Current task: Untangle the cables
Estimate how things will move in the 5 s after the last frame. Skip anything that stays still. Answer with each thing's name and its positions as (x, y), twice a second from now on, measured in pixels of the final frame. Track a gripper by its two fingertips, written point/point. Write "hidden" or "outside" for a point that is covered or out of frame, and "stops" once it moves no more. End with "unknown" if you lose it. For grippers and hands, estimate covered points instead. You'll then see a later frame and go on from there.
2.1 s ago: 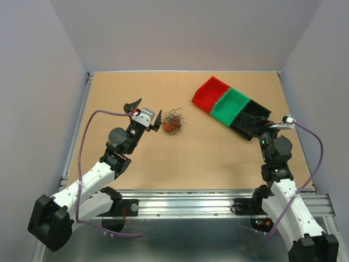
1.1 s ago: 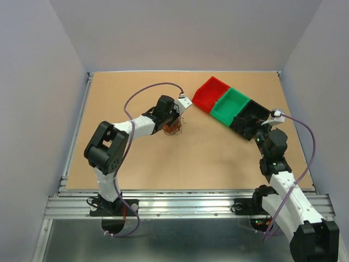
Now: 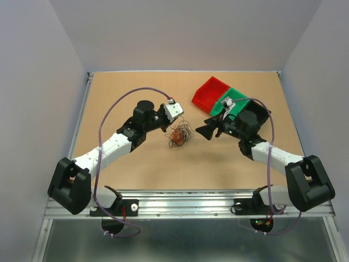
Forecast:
tangle of orange and dark cables: (179, 134) (179, 135) (179, 136) (178, 132) (175, 104) (171, 115) (168, 130) (164, 138) stops
thin dark cable: (181, 133) (180, 134) (180, 135) (178, 131) (171, 104) (166, 114) (164, 129) (160, 138) stops
robot's left gripper: (178, 117)/(178, 117) (179, 118)/(179, 118) (179, 118)/(179, 118) (179, 118)/(179, 118) (138, 95)/(138, 95) (108, 87)/(108, 87) (99, 88)/(99, 88) (122, 88)/(140, 95) (144, 95)/(160, 106) (180, 126)/(182, 145) (185, 134)/(185, 139)
robot's right gripper: (195, 129)/(203, 121) (188, 125)/(194, 119) (185, 125)/(189, 121) (185, 126)/(185, 126) (210, 107)/(210, 107) (259, 114)/(259, 114) (275, 125)/(275, 125) (229, 122)/(229, 122) (219, 122)/(219, 122) (222, 120)/(222, 120) (227, 119)/(227, 119)

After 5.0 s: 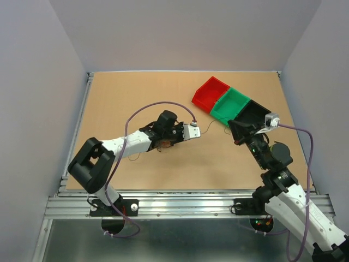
tangle of orange and dark cables: (164, 140) (155, 113) (131, 103) (115, 103) (148, 110) (166, 122) (165, 124) (167, 123) (171, 119) (173, 117) (155, 112)
thin dark cable: (160, 140) (155, 115) (131, 106) (116, 105) (147, 113) (164, 125) (164, 126) (165, 125) (168, 122) (169, 118) (152, 113)
robot's left gripper: (185, 134)/(185, 137) (160, 105)/(160, 105) (135, 91)/(135, 91) (114, 90)/(114, 90) (157, 101)/(157, 101) (171, 114)/(171, 114) (172, 115)/(172, 115) (171, 114)/(171, 114) (174, 105)/(174, 105) (173, 102)/(173, 102) (152, 93)/(152, 93)
robot's right gripper: (229, 119)/(229, 119) (265, 127)/(265, 127) (260, 131)/(260, 131) (278, 129)/(280, 130) (206, 123)/(216, 116) (186, 128)/(192, 117) (174, 119)/(179, 111) (174, 114)/(174, 114) (185, 102)/(185, 102) (203, 107)/(203, 107) (253, 113)/(253, 113)

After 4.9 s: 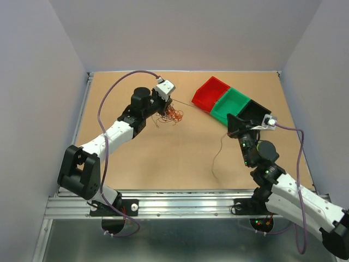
tangle of orange and dark cables: (170, 114) (97, 108) (97, 108) (97, 108) (97, 108) (97, 108) (97, 108) (97, 108) (105, 108) (165, 106) (165, 111)
thin dark cable: (166, 114) (95, 109) (95, 109) (95, 109) (95, 109) (95, 109) (95, 109) (95, 109) (103, 109) (162, 109) (162, 114)
robot's left gripper: (169, 99)/(169, 99) (117, 92)/(118, 92) (124, 89)/(132, 92) (110, 90)/(119, 95) (98, 91)/(108, 95) (113, 100)/(113, 100) (166, 91)/(166, 91) (99, 92)/(115, 97) (93, 114)/(107, 119) (150, 112)/(150, 112) (164, 119)/(164, 119)
robot's right gripper: (231, 113)/(231, 113) (275, 118)/(275, 118) (210, 115)/(220, 113) (205, 114)/(221, 110) (207, 112)/(223, 108) (206, 113)/(222, 108) (203, 115)/(219, 110) (202, 116)/(218, 111) (202, 116)/(218, 111) (198, 118)/(213, 112) (188, 121)/(201, 114)

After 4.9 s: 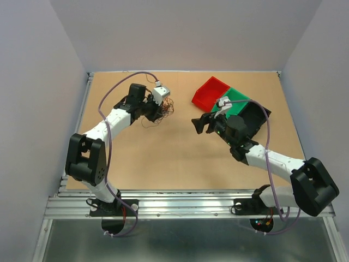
tangle of orange and dark cables: (161, 109) (176, 116) (175, 116) (176, 96) (164, 94) (158, 110) (167, 130) (168, 132) (177, 117) (200, 116) (200, 132)
thin dark cable: (159, 112) (171, 120) (171, 119) (175, 99) (169, 97) (156, 114) (162, 133) (164, 135) (170, 113) (194, 114) (190, 120)
robot's left gripper: (163, 115)/(163, 115) (172, 123)/(172, 123) (172, 120)/(172, 120) (149, 93)/(149, 93) (122, 83)/(122, 83) (145, 97)/(145, 97) (170, 120)/(170, 120) (172, 121)/(172, 121) (155, 75)/(155, 75) (67, 55)/(67, 55) (139, 70)/(139, 70)
robot's right gripper: (191, 119)/(204, 114) (178, 123)/(189, 115) (180, 113)/(180, 113) (210, 103)/(210, 103) (241, 111)/(241, 111) (209, 121)/(225, 115) (187, 134)/(196, 122) (178, 127)/(178, 126) (176, 95)/(176, 95) (225, 112)/(225, 112) (201, 120)/(202, 120)

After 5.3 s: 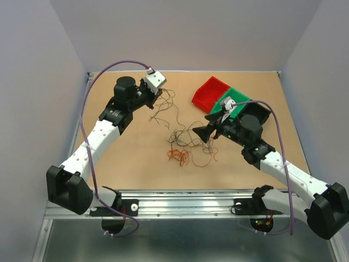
thin dark cable: (173, 117) (186, 130) (186, 132) (186, 136) (185, 138) (185, 137) (185, 126) (185, 116) (205, 78) (230, 59) (248, 75)
robot's left gripper: (163, 92)/(163, 92) (184, 114)/(184, 114) (184, 116)/(184, 116) (180, 109)/(186, 124) (172, 102)/(181, 116) (165, 96)/(177, 108) (166, 98)/(177, 110) (153, 94)/(166, 103) (152, 91)/(165, 100) (172, 104)/(180, 116) (172, 103)/(180, 116)
robot's right gripper: (192, 127)/(204, 116) (192, 119)/(196, 115) (194, 119)/(194, 119) (195, 118)/(195, 118) (186, 128)/(194, 121) (184, 128)/(191, 124) (182, 131)/(182, 131) (182, 89)/(182, 89) (217, 40)/(217, 40) (253, 10)/(253, 10) (287, 42)/(287, 42)

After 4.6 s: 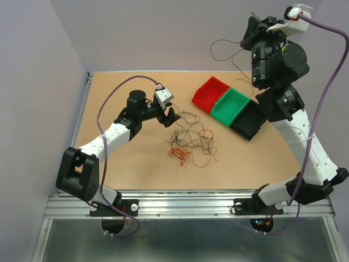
thin dark cable: (234, 57) (251, 78) (264, 82) (268, 72) (263, 84) (253, 104) (251, 115) (251, 118) (249, 120) stops
robot's right gripper: (252, 14)/(252, 14) (287, 48)/(287, 48) (284, 62)/(284, 62) (298, 36)/(298, 36) (290, 55)/(290, 55) (271, 82)/(271, 82) (274, 99)/(274, 99) (260, 114)/(260, 114) (260, 112)/(260, 112) (252, 103)/(260, 111) (243, 106)/(252, 112)

